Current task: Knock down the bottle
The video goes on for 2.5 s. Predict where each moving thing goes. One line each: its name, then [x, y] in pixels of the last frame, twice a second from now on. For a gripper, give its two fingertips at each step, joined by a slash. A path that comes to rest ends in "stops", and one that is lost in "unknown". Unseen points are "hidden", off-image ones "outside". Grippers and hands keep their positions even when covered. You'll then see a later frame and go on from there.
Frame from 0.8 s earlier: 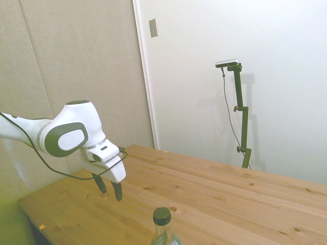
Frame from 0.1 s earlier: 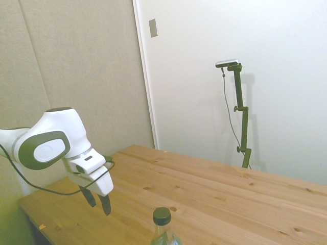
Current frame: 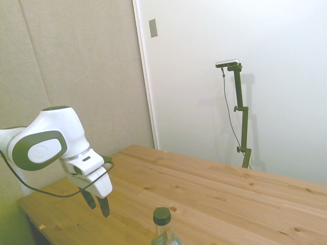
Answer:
plastic bottle with green cap: [165, 229] [165, 229] [165, 229] [171, 229] [194, 229] [213, 230]
gripper: [108, 214]/[95, 206] [115, 235]/[109, 228] outside [148, 234]/[148, 234] [184, 218]/[184, 218] [224, 218]/[224, 218]

